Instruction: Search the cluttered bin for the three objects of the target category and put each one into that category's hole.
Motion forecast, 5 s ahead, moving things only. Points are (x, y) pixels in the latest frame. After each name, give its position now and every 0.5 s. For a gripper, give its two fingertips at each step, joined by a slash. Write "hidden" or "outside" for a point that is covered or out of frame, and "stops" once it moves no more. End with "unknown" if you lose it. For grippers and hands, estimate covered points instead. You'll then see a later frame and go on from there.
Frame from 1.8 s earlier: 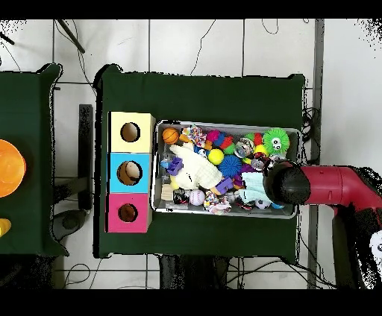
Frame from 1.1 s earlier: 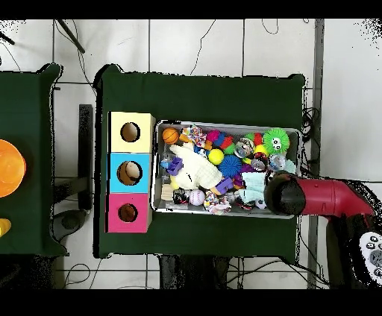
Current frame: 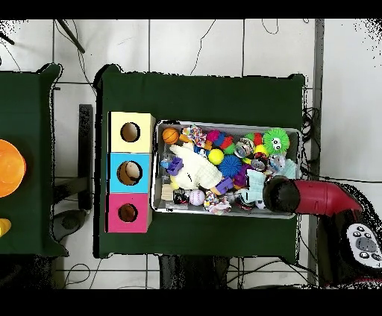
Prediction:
light blue cloth: (269, 181) (270, 180) (270, 180) (269, 181) (269, 178) (266, 176) (264, 177) (262, 178) (245, 169) (230, 162) hidden
gripper: (276, 181)/(287, 185) (284, 179)/(284, 179) (284, 178)/(284, 178) (283, 178)/(283, 178) (283, 178)/(283, 178) (281, 173)/(281, 173) (280, 176)/(280, 176) (279, 176)/(279, 176) (262, 165)/(262, 165) (246, 160)/(246, 160) (246, 159)/(246, 159)

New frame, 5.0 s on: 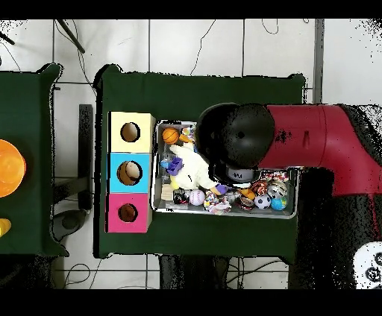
gripper: (245, 158)/(245, 158) (222, 138)/(222, 138) (204, 133)/(211, 134) (210, 147)/(223, 149) (229, 155)/(242, 159) (268, 165)/(280, 171) (271, 169)/(283, 173) (247, 162)/(260, 165) (246, 161)/(258, 163) (260, 164)/(273, 167) (252, 168)/(264, 170)

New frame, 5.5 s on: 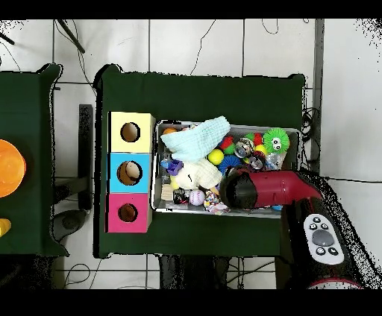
gripper: (240, 170)/(252, 172) (244, 175)/(255, 177) (260, 177)/(271, 180) (265, 176)/(277, 180) (254, 185)/(266, 187) (257, 189)/(268, 192) (264, 193)/(275, 196) (267, 194)/(270, 195) (267, 193)/(267, 193) (270, 188)/(270, 188) (268, 191)/(268, 191)

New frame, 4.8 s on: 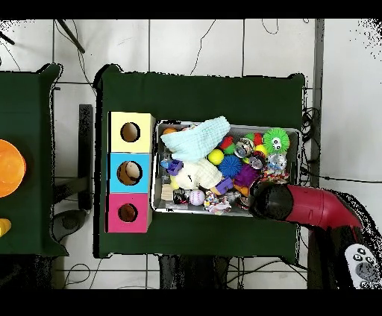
gripper: (269, 191)/(269, 191) (262, 188)/(263, 188) (249, 182)/(249, 182) (235, 177)/(235, 177) (211, 174)/(211, 174) (191, 176)/(191, 176) (175, 185)/(175, 185) (164, 192)/(164, 192) (155, 194)/(155, 194) (149, 192)/(149, 192) (147, 194)/(147, 194)

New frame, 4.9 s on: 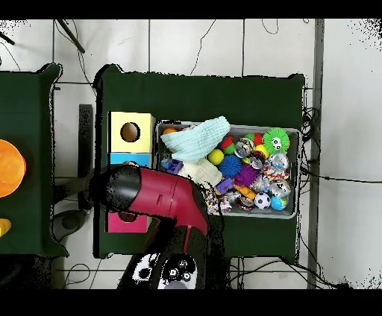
gripper: (148, 194)/(148, 194) (142, 194)/(142, 194) (137, 190)/(137, 190) (133, 195)/(133, 195) (133, 207)/(133, 207) (134, 214)/(134, 214) (140, 219)/(140, 219) (140, 218)/(140, 218) (140, 215)/(140, 215) (139, 211)/(139, 211) (139, 204)/(139, 204)

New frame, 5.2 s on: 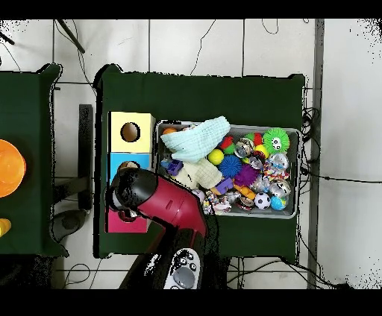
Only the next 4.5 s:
gripper: (138, 203)/(138, 203) (133, 202)/(133, 202) (125, 201)/(125, 201) (118, 214)/(118, 214) (117, 226)/(117, 226) (120, 233)/(120, 234) (126, 233)/(128, 241) (128, 231)/(131, 243) (130, 232)/(132, 242) (133, 235)/(133, 237)

